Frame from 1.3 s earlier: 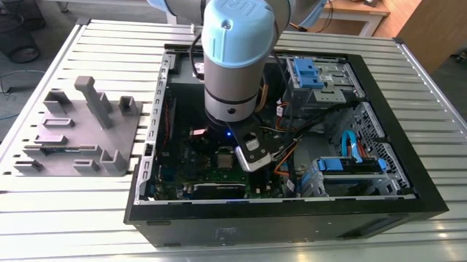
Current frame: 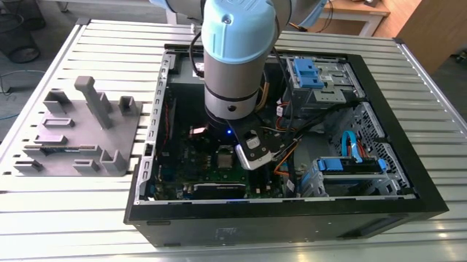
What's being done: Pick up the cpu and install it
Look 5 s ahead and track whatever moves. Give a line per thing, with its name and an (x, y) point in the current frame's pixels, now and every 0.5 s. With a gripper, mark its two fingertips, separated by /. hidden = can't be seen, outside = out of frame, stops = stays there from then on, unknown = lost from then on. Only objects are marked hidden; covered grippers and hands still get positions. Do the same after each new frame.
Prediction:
gripper: (241, 170)/(220, 171) (237, 171)/(224, 171) (232, 171)/(229, 171) stops

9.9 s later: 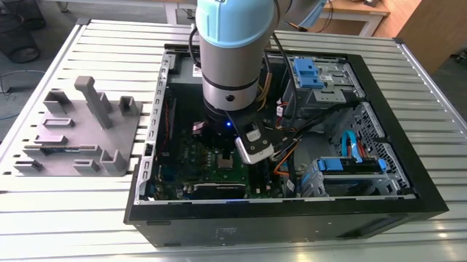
gripper: (233, 166)/(232, 166) (233, 166)/(232, 166) (233, 166)/(232, 166) (234, 166)/(234, 166) (237, 166)/(237, 166) (240, 164)/(240, 164) (243, 162)/(242, 162) stops

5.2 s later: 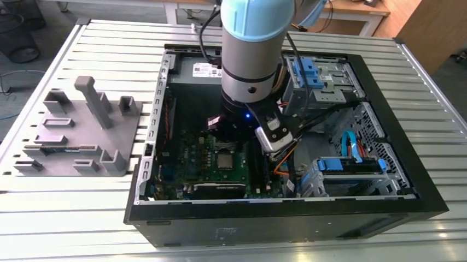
gripper: (244, 158)/(244, 158) (247, 156)/(247, 156) (249, 154)/(248, 154) (248, 154)/(248, 154) (249, 154)/(248, 154) (249, 153)/(249, 153) (251, 152)/(250, 152) (251, 149)/(251, 149) stops

